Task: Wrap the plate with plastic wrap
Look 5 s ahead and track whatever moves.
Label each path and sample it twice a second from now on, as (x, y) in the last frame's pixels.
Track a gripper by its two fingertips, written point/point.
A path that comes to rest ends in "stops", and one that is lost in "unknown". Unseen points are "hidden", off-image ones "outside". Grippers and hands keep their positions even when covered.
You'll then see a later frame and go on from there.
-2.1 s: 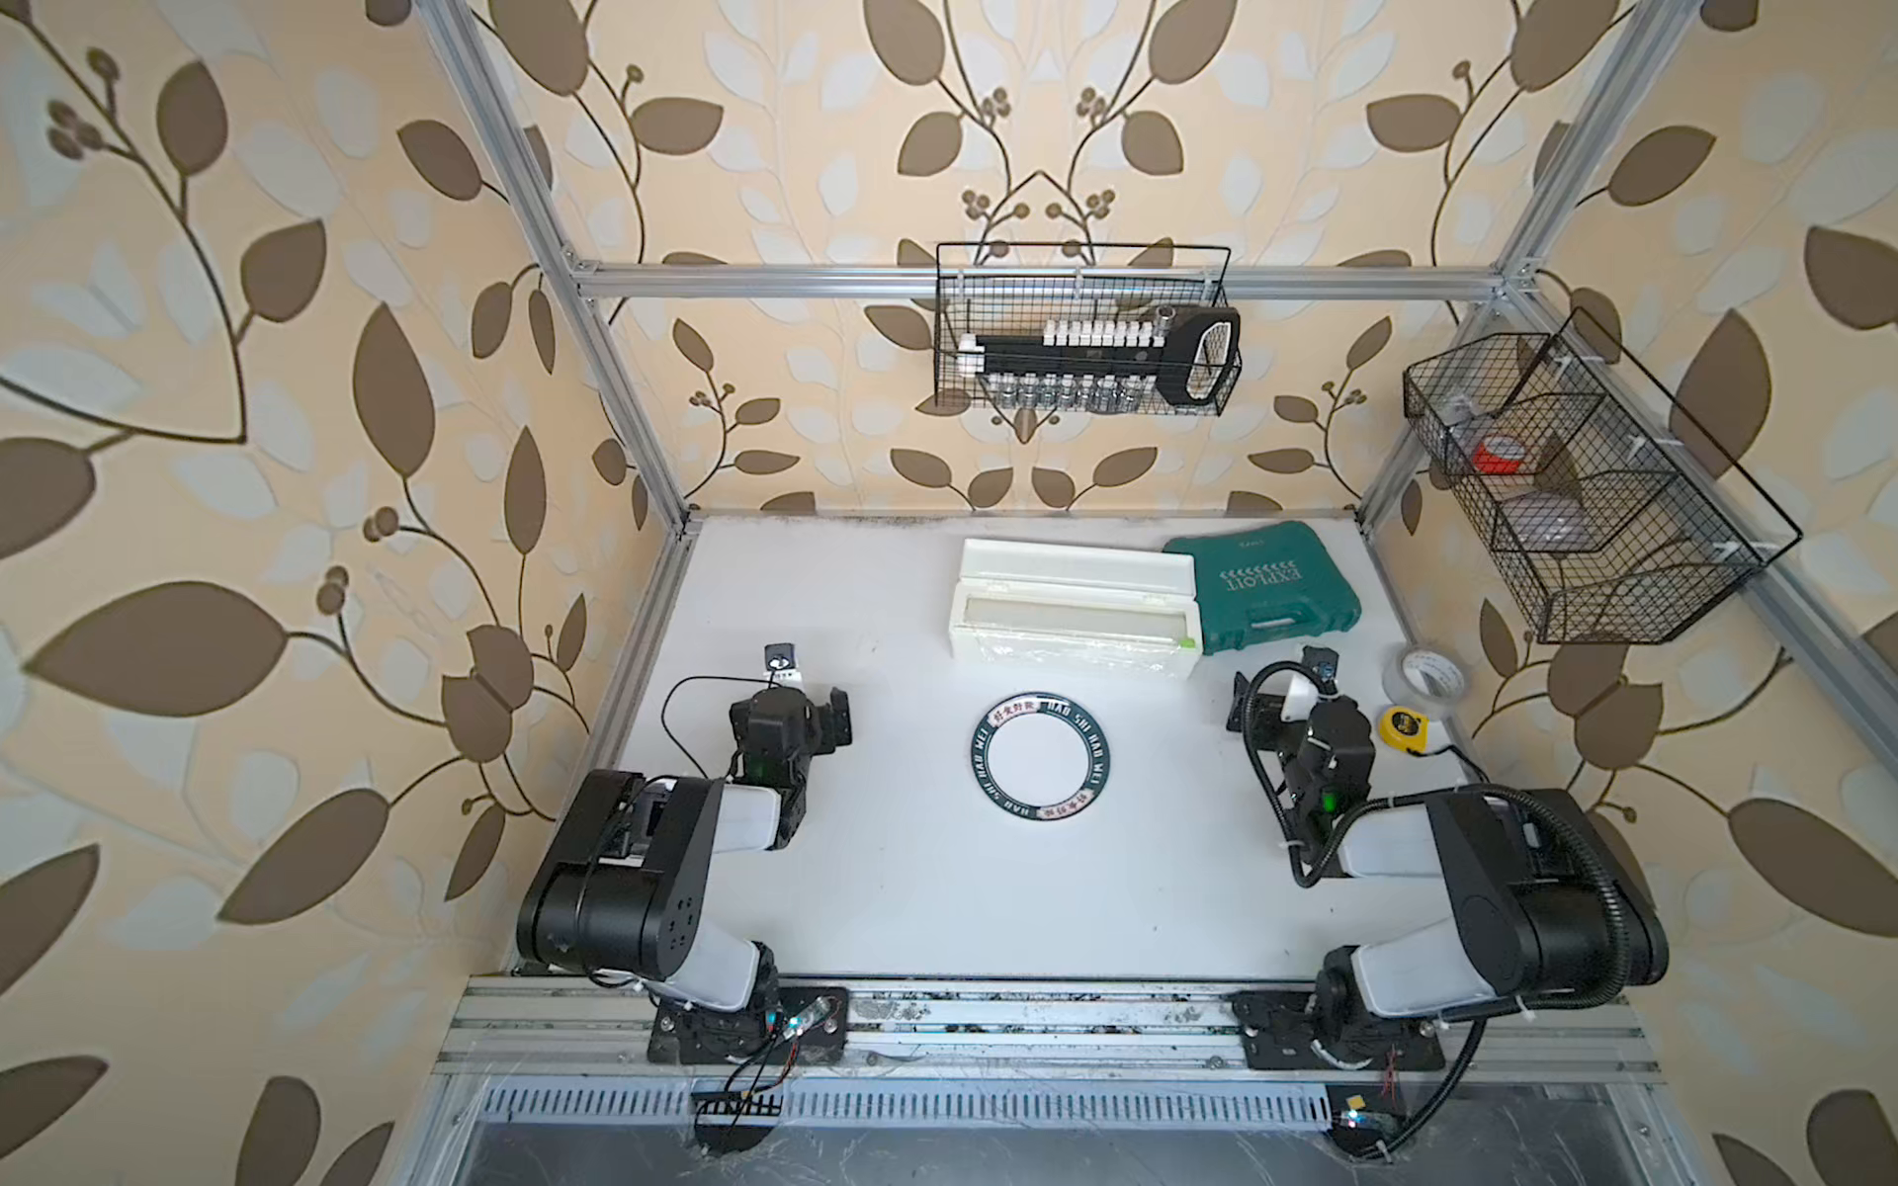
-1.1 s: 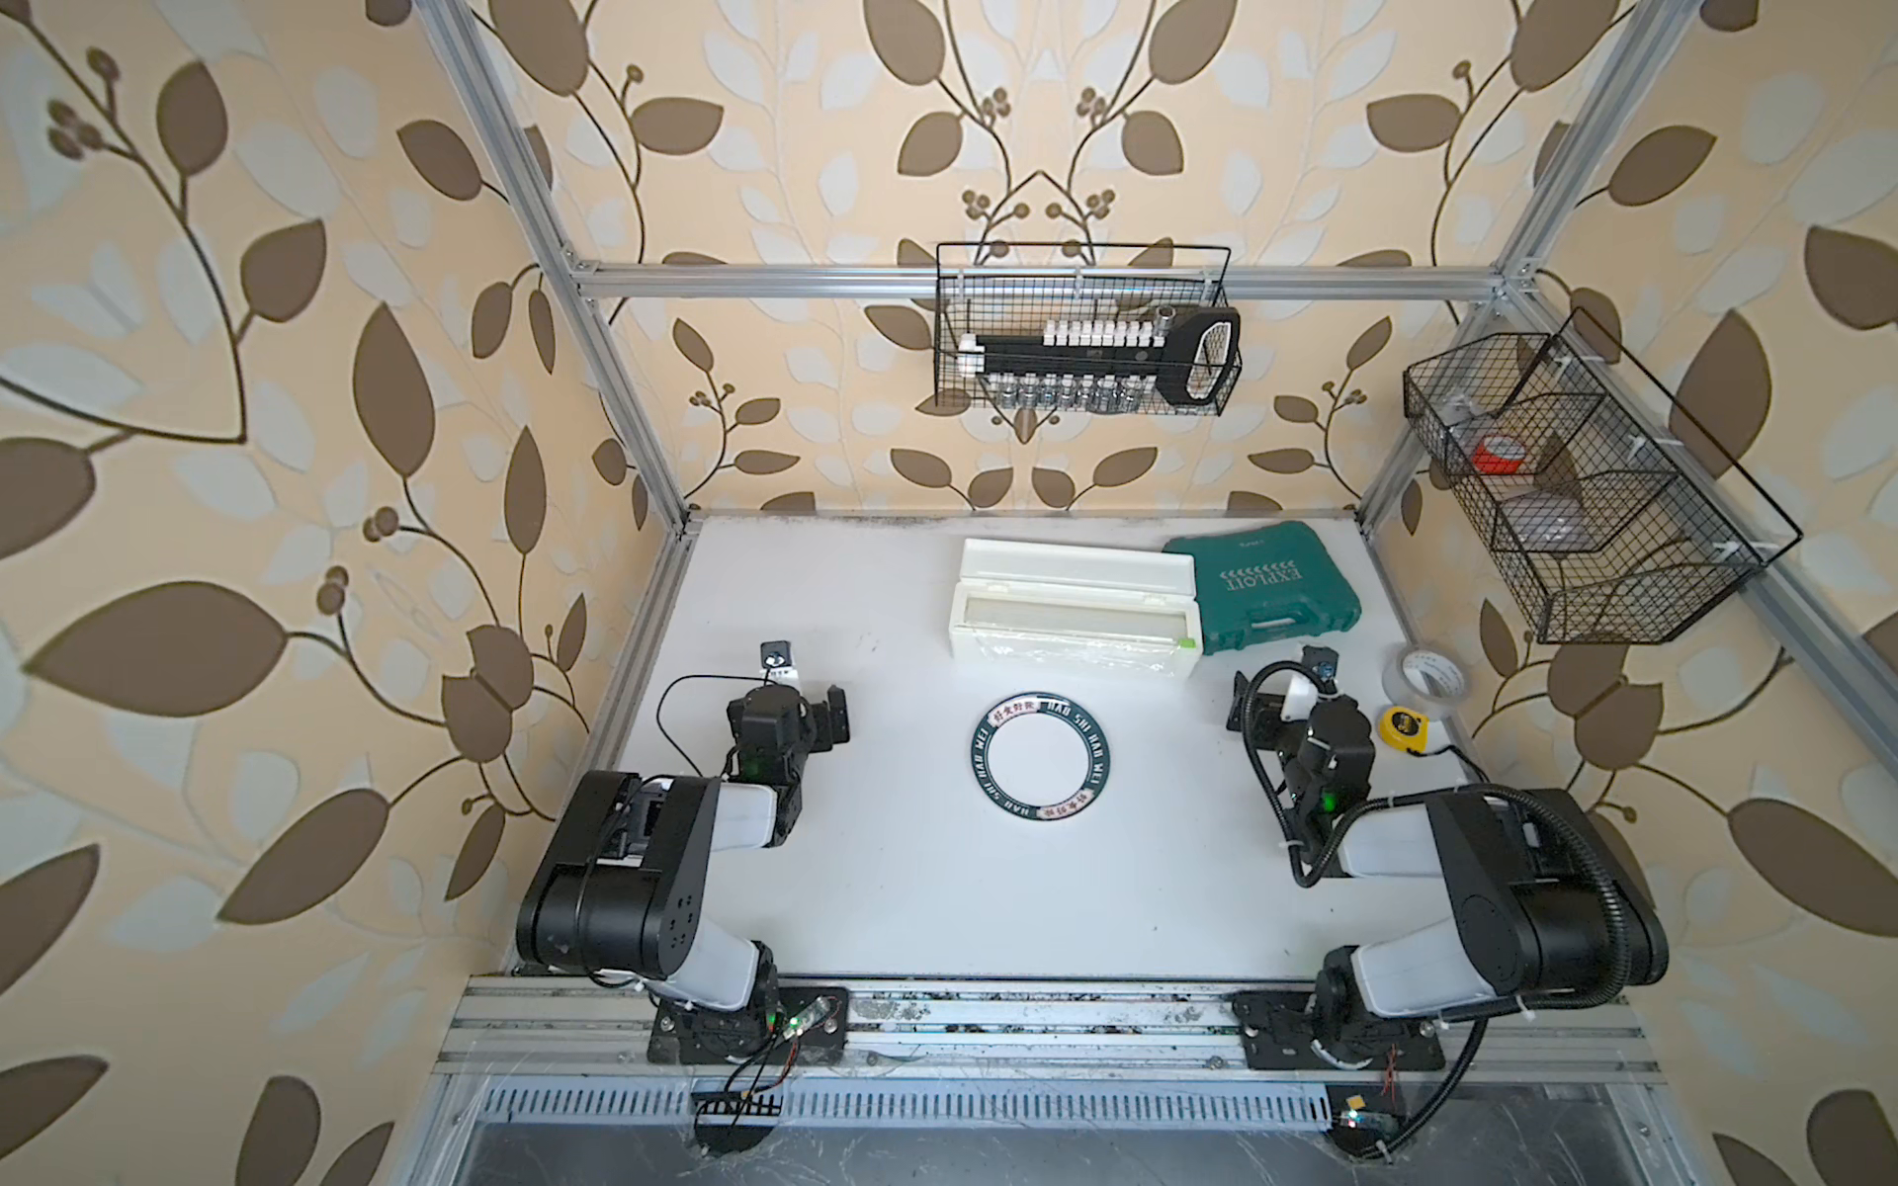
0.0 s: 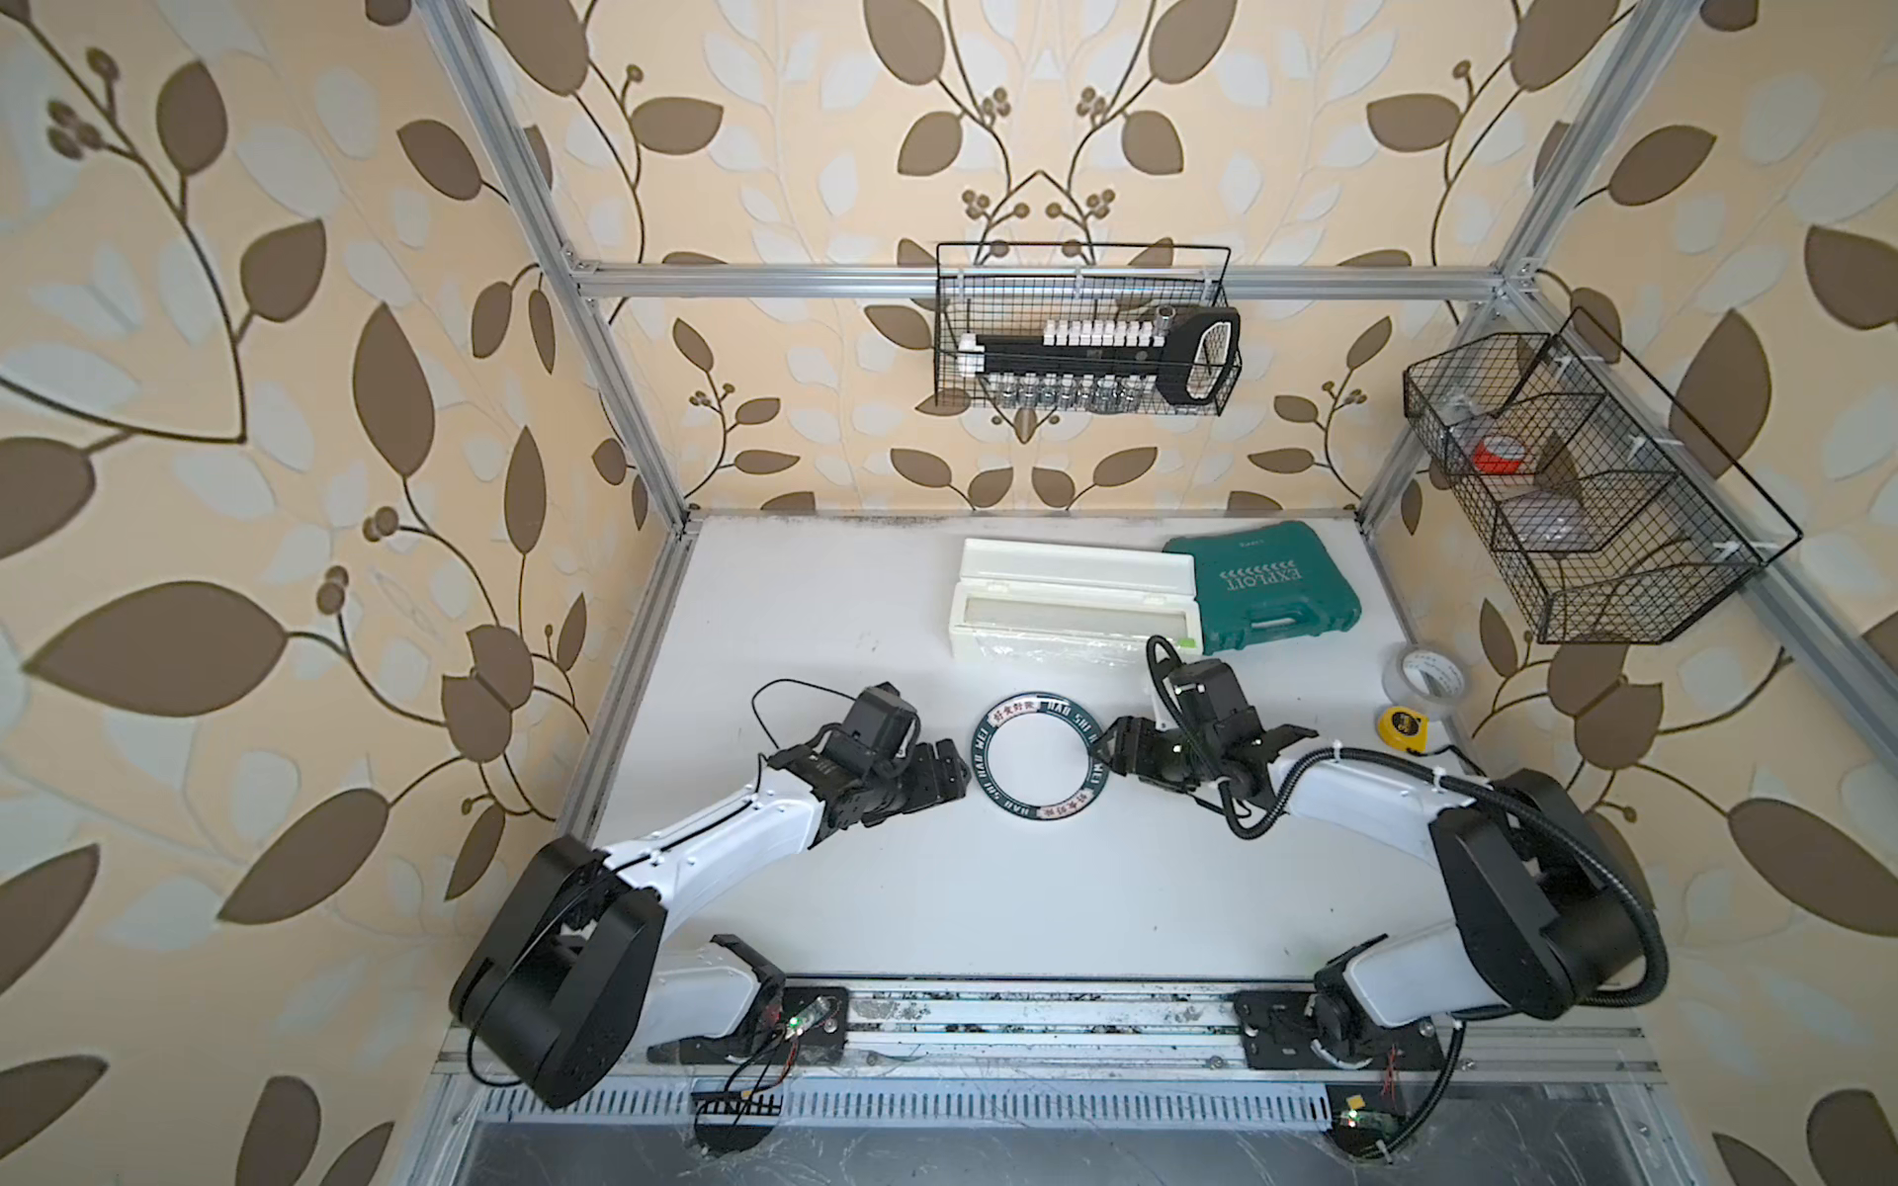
white plate with green rim: (1041, 756) (1055, 752) (1068, 748) stops
robot's left gripper: (907, 794)/(965, 774) (992, 776)/(1023, 769) (991, 753)/(1036, 745) (982, 697)/(1019, 683) (1000, 656)/(1030, 646) (1004, 668)/(1016, 664) (982, 661)/(1010, 647) (994, 645)/(1012, 634) stops
robot's right gripper: (1091, 750)/(1126, 762) (1096, 736)/(1117, 745) (1150, 697)/(1172, 712) (1159, 666)/(1179, 685) (1159, 663)/(1178, 681) (1159, 667)/(1177, 686) (1154, 667)/(1172, 685) (1152, 673)/(1170, 691) (1155, 668)/(1173, 686) (1142, 660)/(1158, 679) (1141, 649)/(1153, 662)

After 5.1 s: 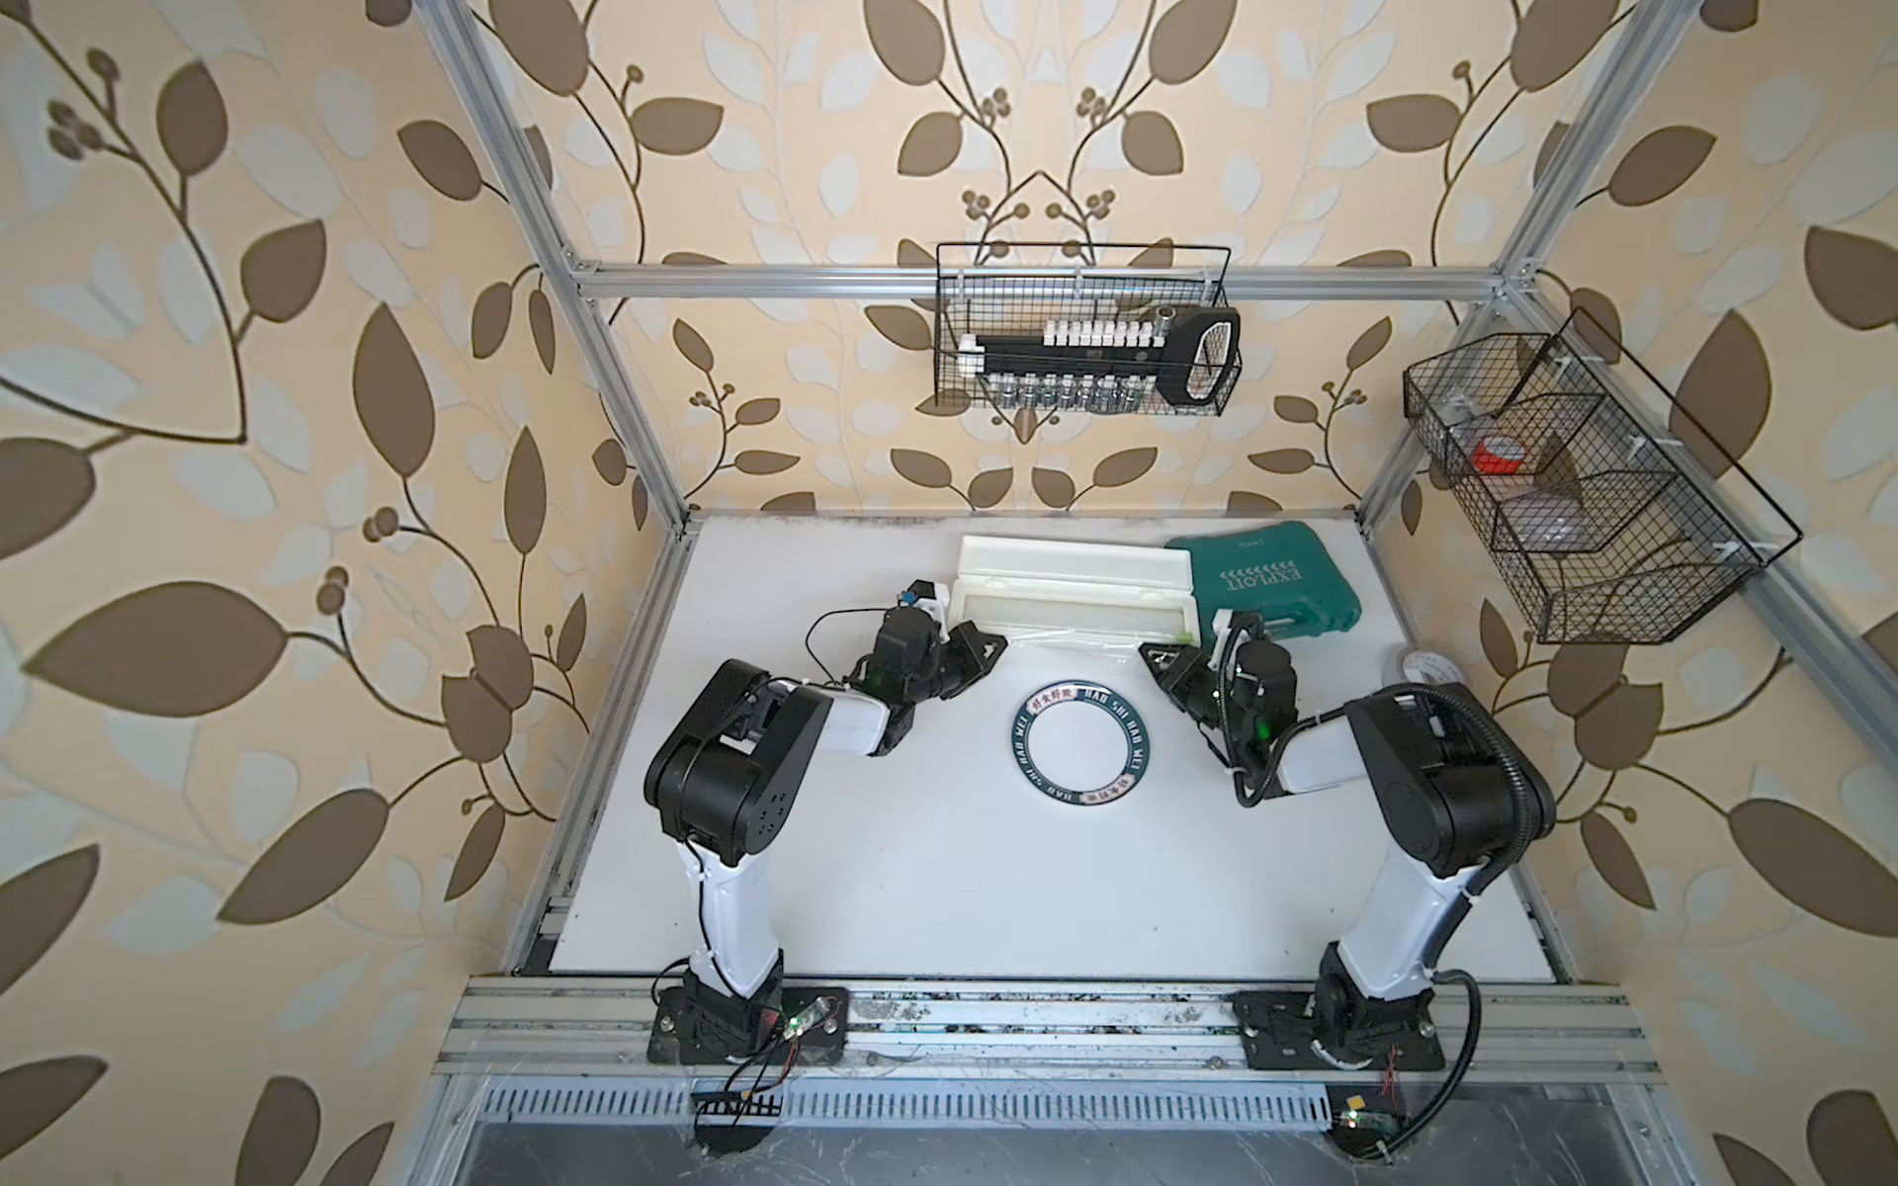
clear plastic wrap sheet: (1074, 632) (1076, 627) (1079, 600) (1082, 586) (1078, 648) (1077, 726) (1077, 744) (1079, 735) stops
robot's left gripper: (1005, 642)/(1005, 642) (1002, 639)/(1003, 639) (1010, 563)/(1010, 563) (998, 540)/(999, 540) (987, 673)/(987, 673) (1003, 830)/(1004, 830) (988, 847)/(989, 847) (1011, 792)/(1012, 792) (973, 759)/(990, 754) (991, 769)/(1026, 752) (1020, 780)/(1045, 767)
robot's right gripper: (1143, 647)/(1151, 657) (1155, 633)/(1155, 634) (1159, 563)/(1159, 563) (1183, 531)/(1183, 532) (1172, 669)/(1173, 669) (1155, 816)/(1156, 817) (1164, 836)/(1165, 837) (1156, 786)/(1157, 786) stops

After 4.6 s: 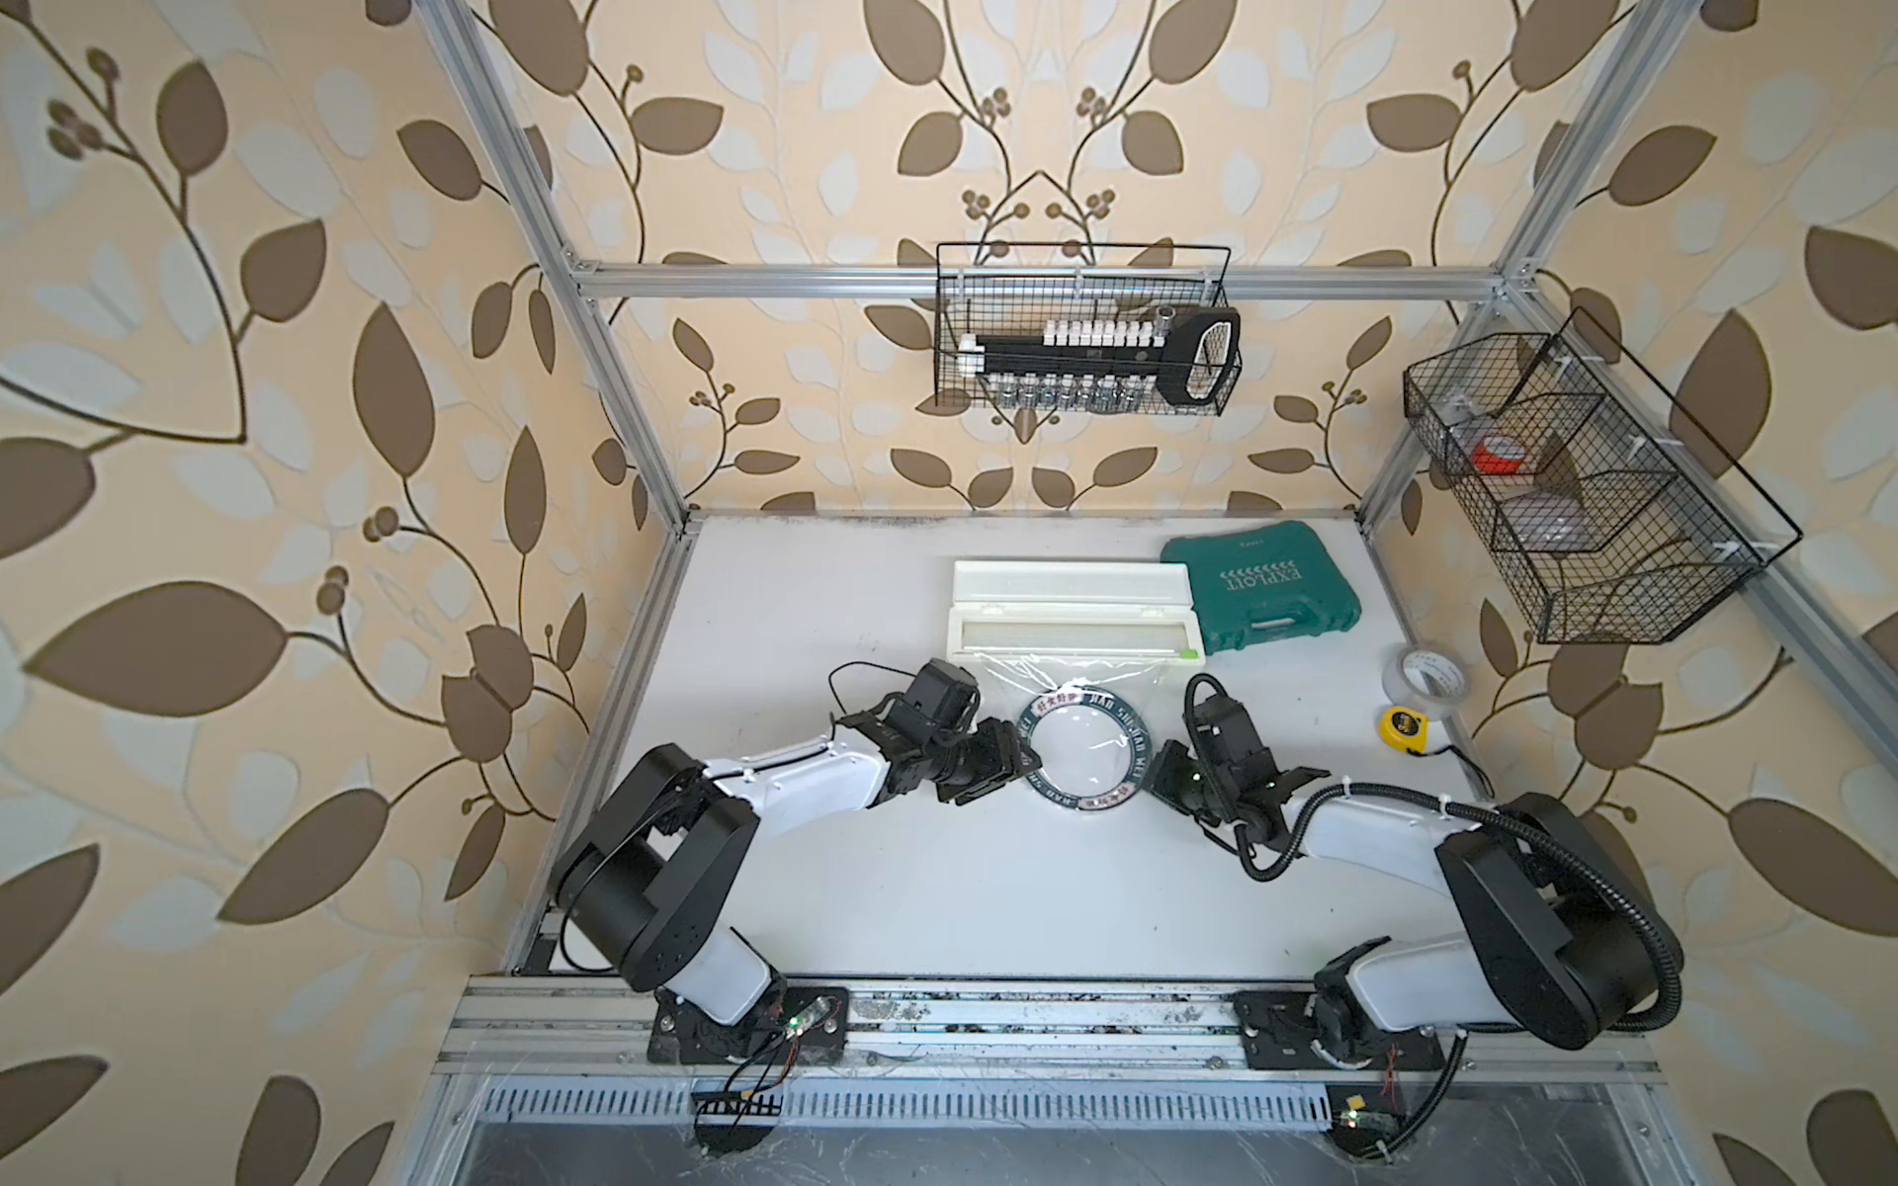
white plate with green rim: (1082, 747) (1082, 747) (1086, 745) (1090, 740) (1093, 734) (1094, 729) (1098, 710) stops
robot's left gripper: (1003, 779)/(1036, 762) (1025, 781)/(1047, 769) (1047, 784)/(1059, 775) (1058, 776)/(1060, 775) (1061, 769)/(1062, 766) (1057, 771)/(1059, 769) (1069, 750)/(1070, 748) stops
robot's right gripper: (1149, 775)/(1150, 776) (1149, 775)/(1149, 775) (1147, 773)/(1148, 774) (1164, 759)/(1165, 760) (1176, 752)/(1177, 752) (1165, 761)/(1165, 761) (1133, 734)/(1144, 750) (1122, 787)/(1144, 808) (1139, 790)/(1174, 814) (1134, 735)/(1155, 758) (1116, 726)/(1125, 742)

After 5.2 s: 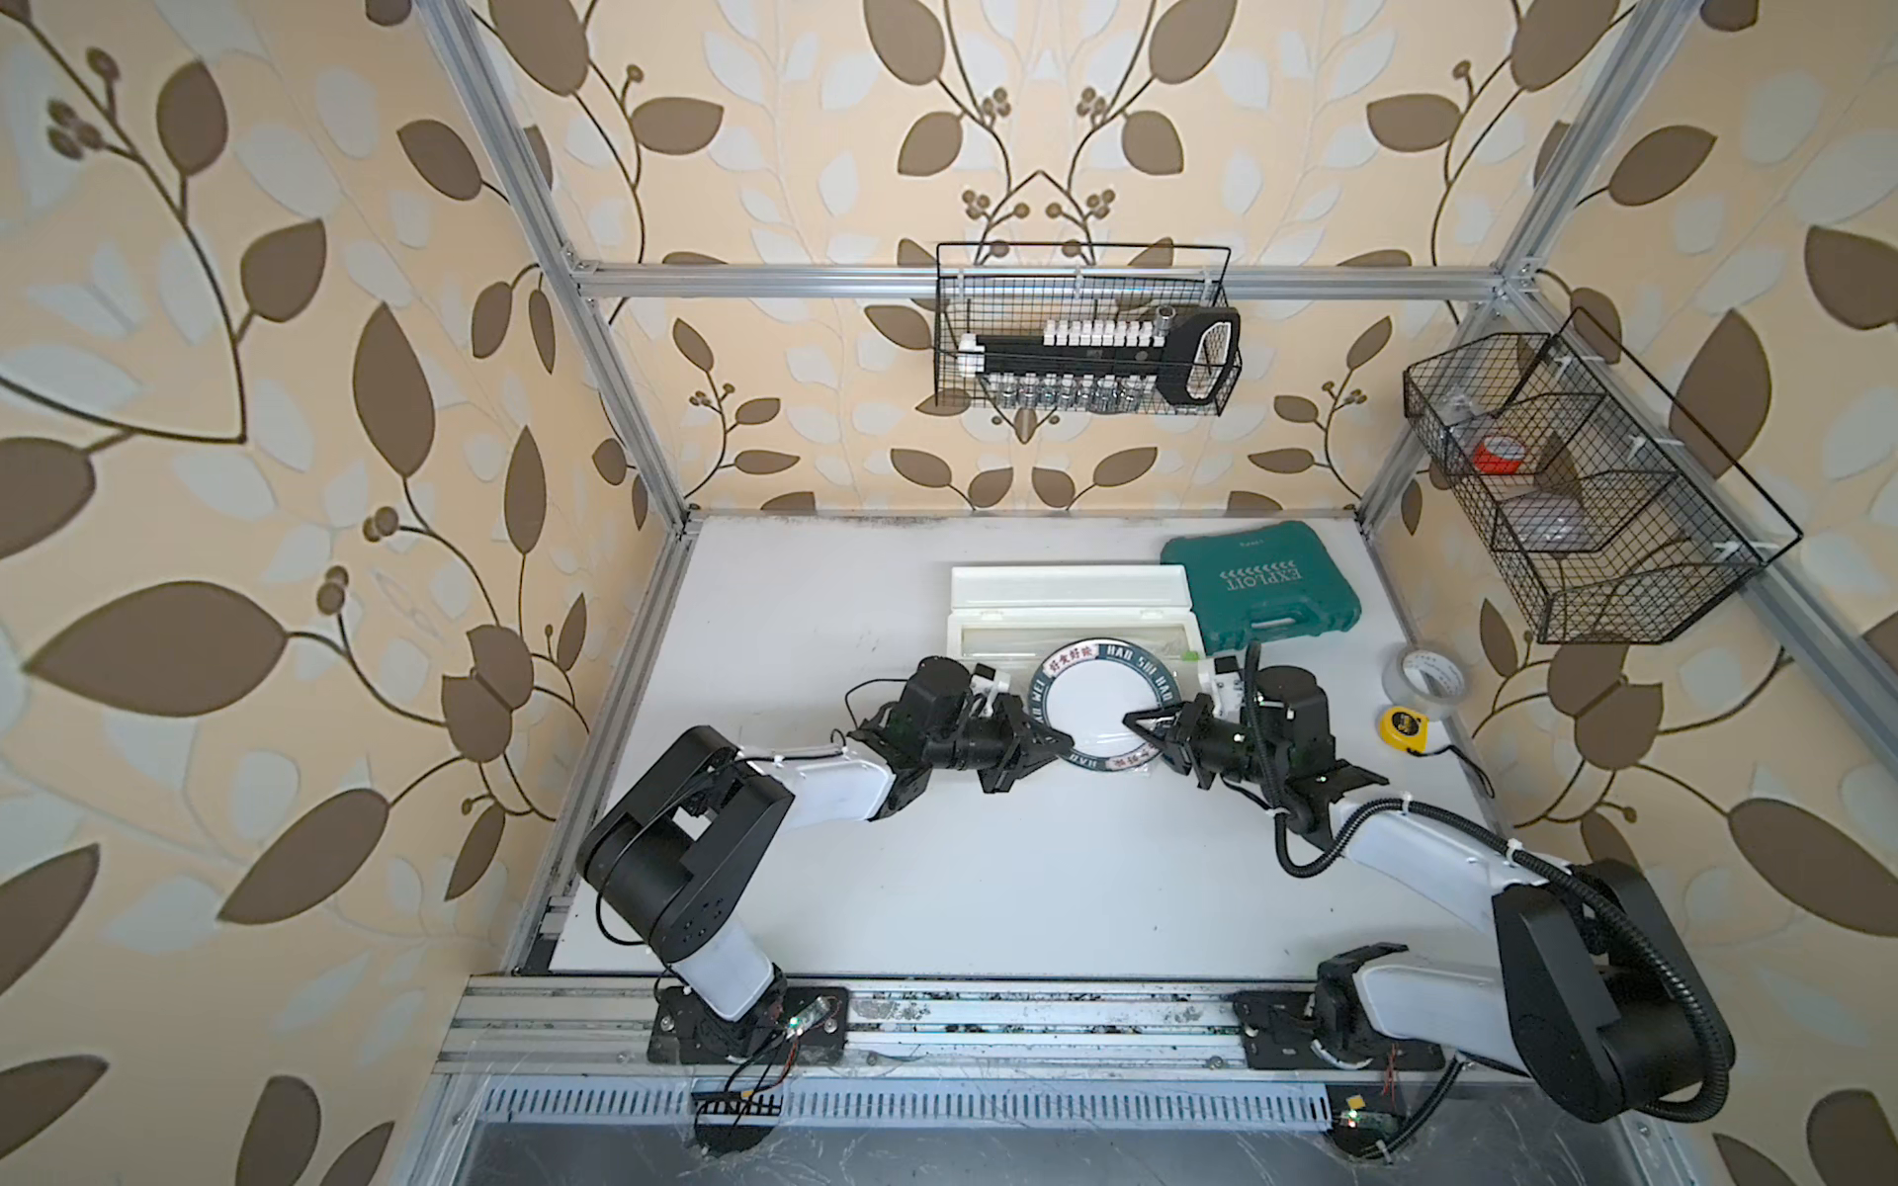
white plate with green rim: (1103, 703) (1100, 646) (1094, 726) (1088, 789) (1082, 812) (1082, 836) stops
clear plastic wrap sheet: (1097, 697) (1094, 646) (1088, 715) (1082, 756) (1079, 771) (1079, 786) stops
robot's left gripper: (1070, 746)/(1071, 744) (1064, 689)/(1066, 687) (1053, 772)/(1054, 771) (1044, 832)/(1046, 831) (1035, 854)/(1037, 852) (1028, 876)/(1031, 874) (1014, 888)/(1025, 883) (960, 852)/(1017, 840) (1113, 664)/(1151, 687) (1185, 656)/(1199, 680) (1191, 675)/(1197, 689)
robot's right gripper: (1126, 721)/(1128, 726) (1126, 661)/(1127, 665) (1121, 749)/(1122, 752) (1116, 811)/(1117, 814) (1112, 836)/(1114, 839) (1119, 858)/(1131, 871) (1166, 786)/(1203, 819) (1221, 688)/(1256, 717) (1209, 643)/(1242, 662) (1192, 648)/(1218, 661) (1188, 653)/(1207, 663)

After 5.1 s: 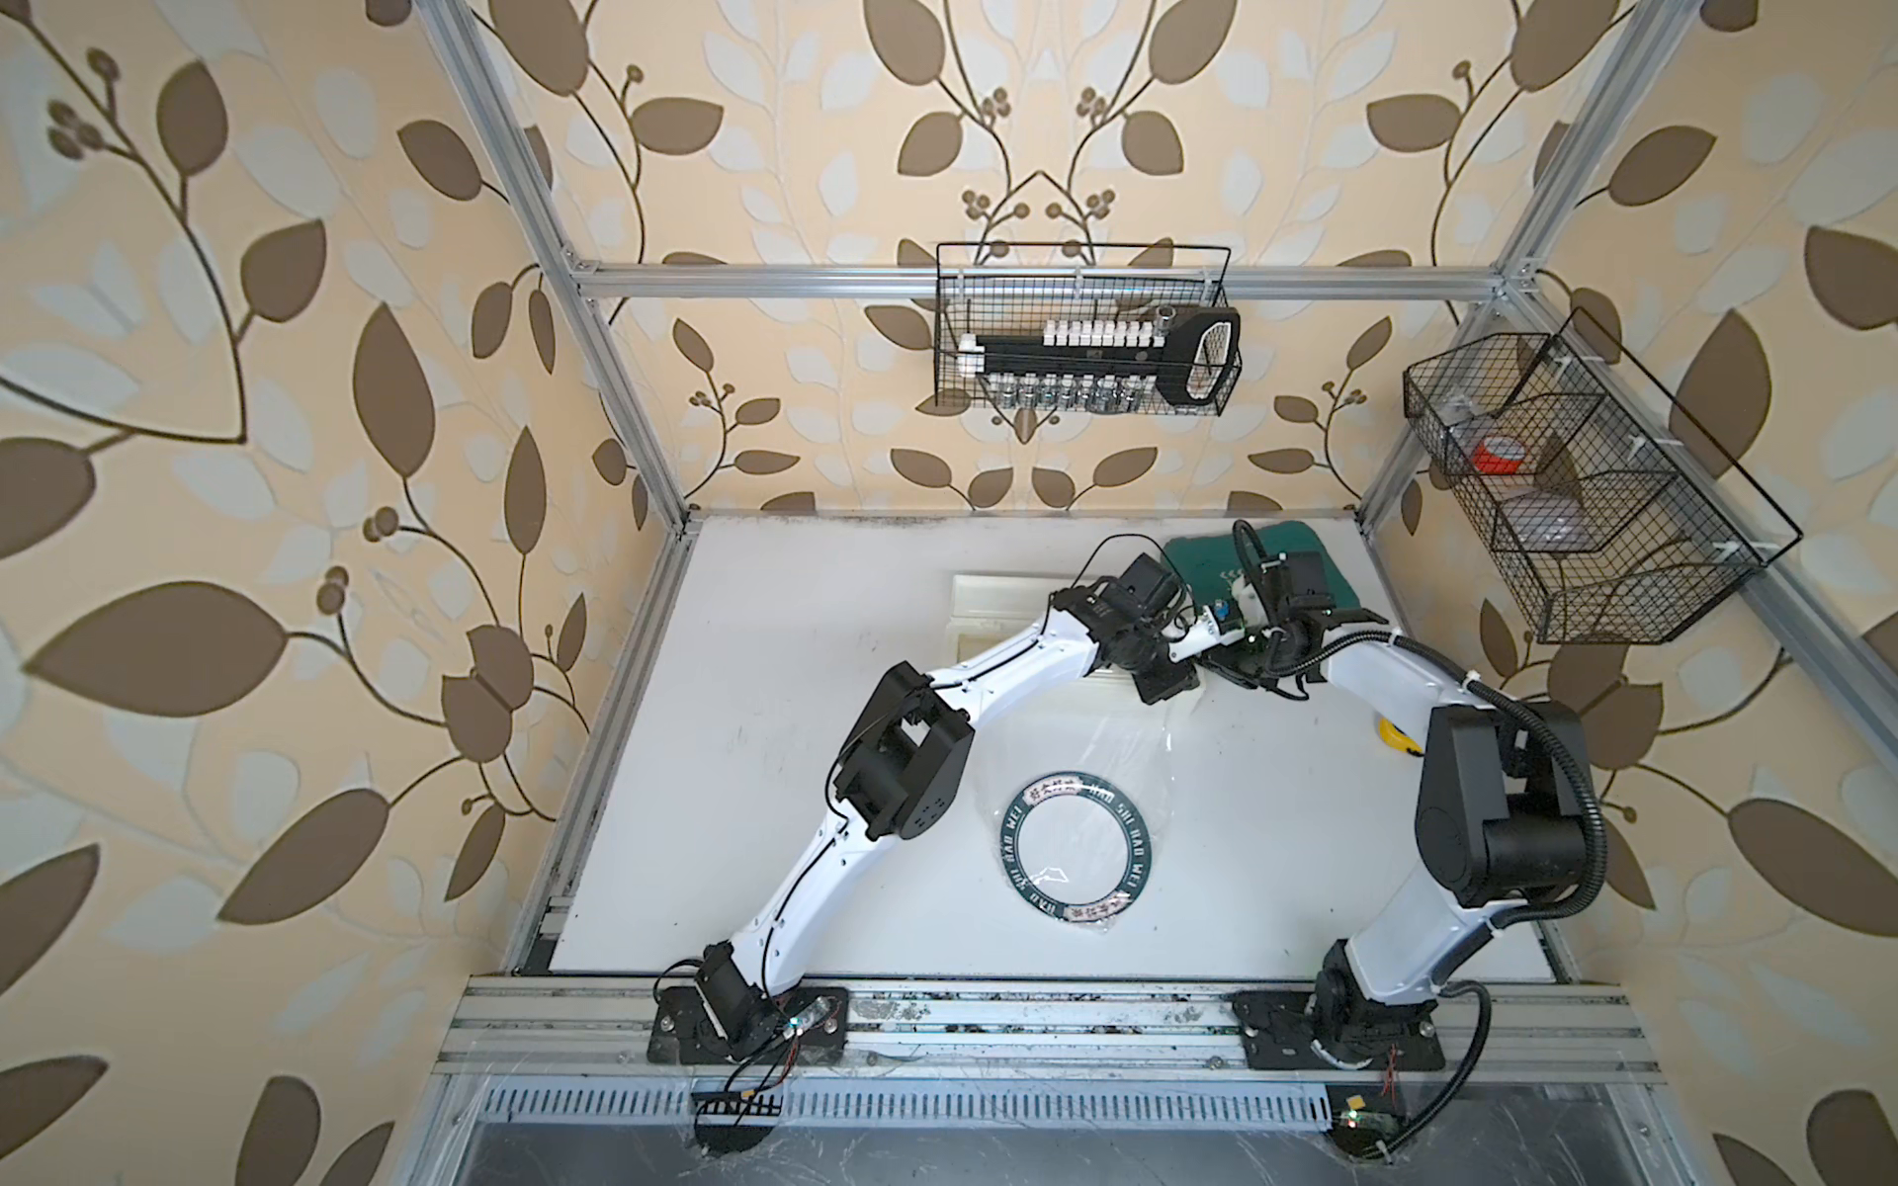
robot's left gripper: (1192, 675)/(1197, 687) (1192, 676)/(1195, 685) (1191, 679)/(1193, 684) (1183, 673)/(1185, 678) (1143, 669)/(1144, 674) (1140, 673)/(1142, 677) (1139, 673)/(1141, 678) (1099, 668)/(1100, 673) (1016, 658)/(1017, 663) (983, 657)/(984, 662) (982, 633)/(991, 656)

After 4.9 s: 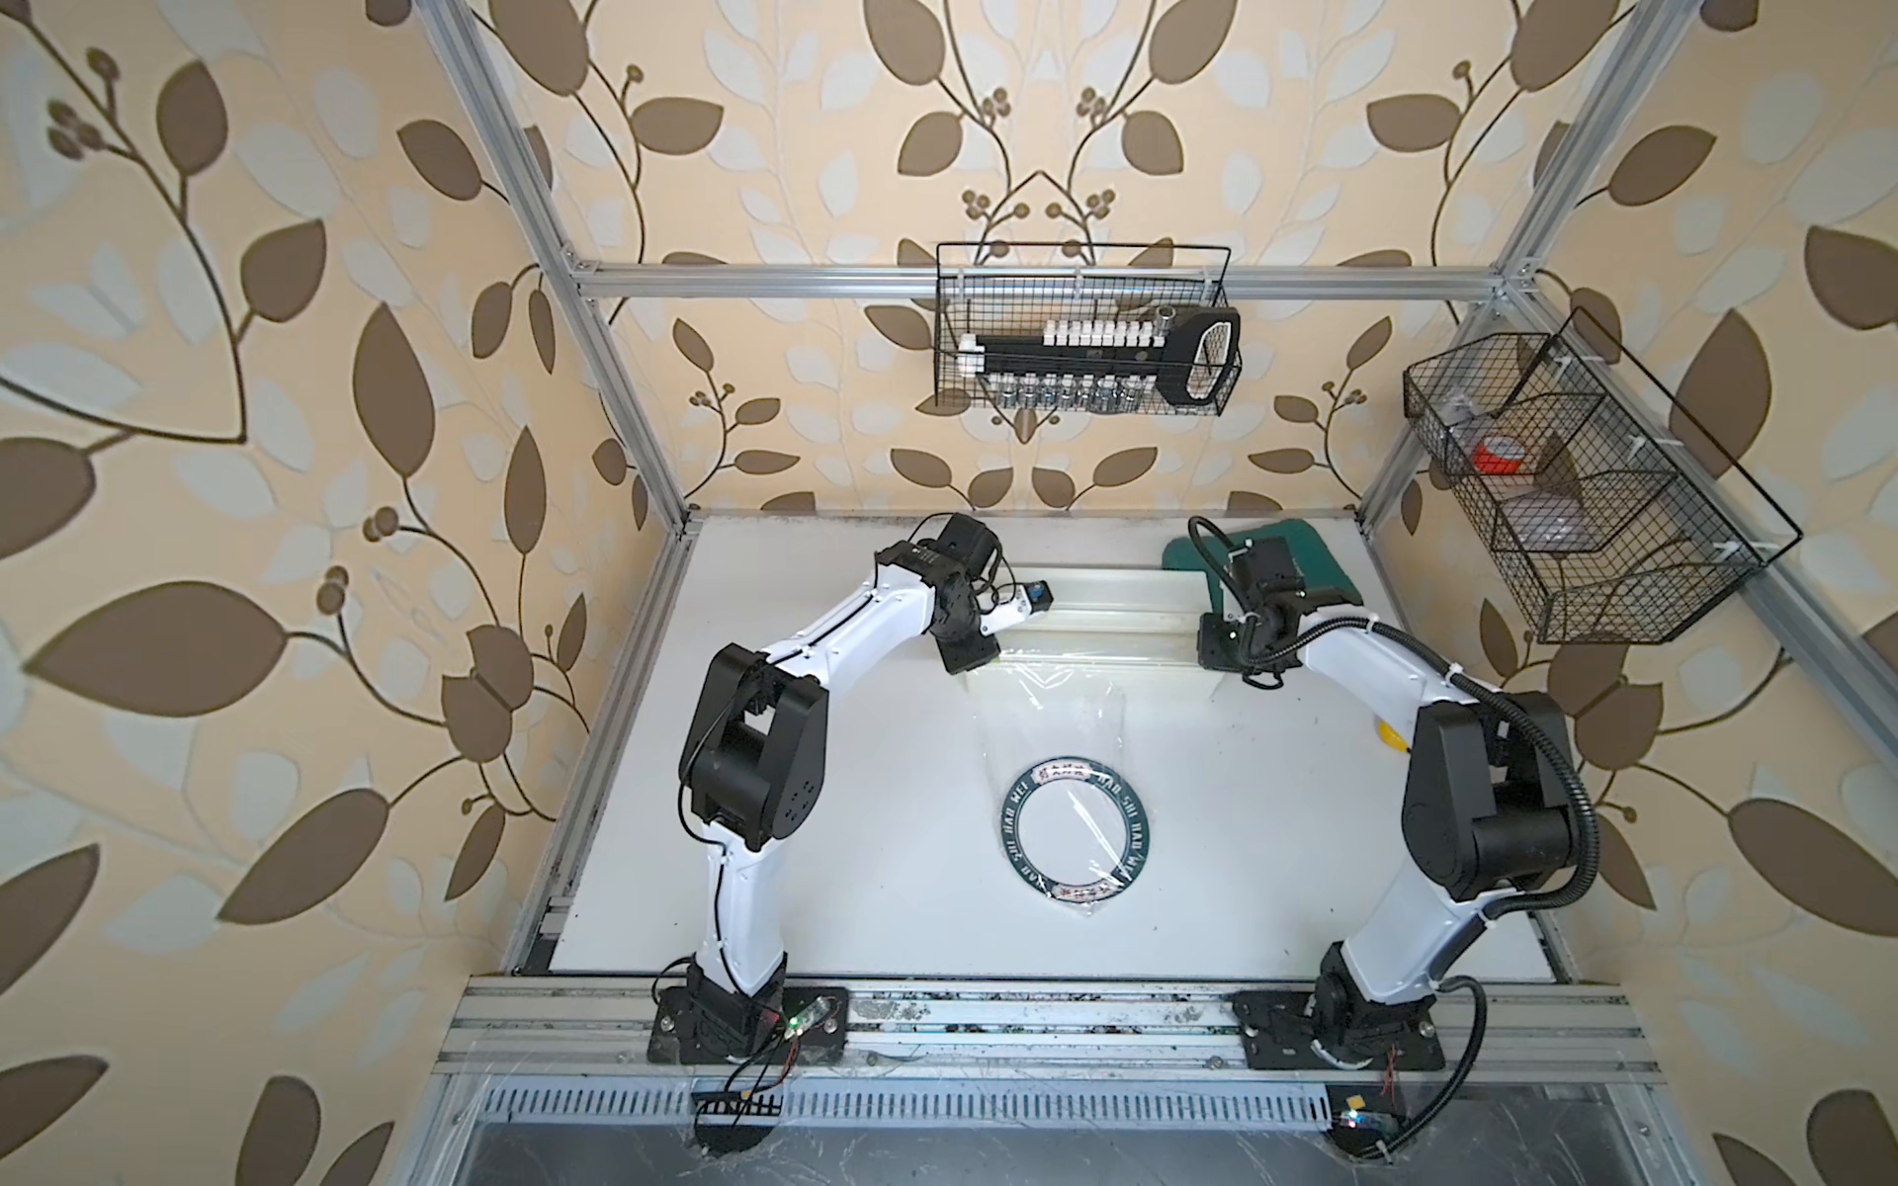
robot's left gripper: (978, 641)/(986, 663) (990, 609)/(1020, 624) (956, 642)/(1003, 647) (962, 652)/(1002, 653) (965, 652)/(986, 651) (965, 647)/(985, 644) (944, 661)/(980, 650) (968, 677)/(991, 665) (990, 692)/(993, 691) (996, 731)/(997, 730) (1005, 740)/(1006, 740)
robot's right gripper: (1211, 655)/(1221, 656) (1208, 654)/(1219, 656) (1206, 655)/(1216, 656) (1205, 655)/(1215, 656) (1205, 655)/(1215, 656) (1204, 655)/(1215, 656) (1167, 652)/(1206, 657) (1087, 680)/(1115, 689) stops

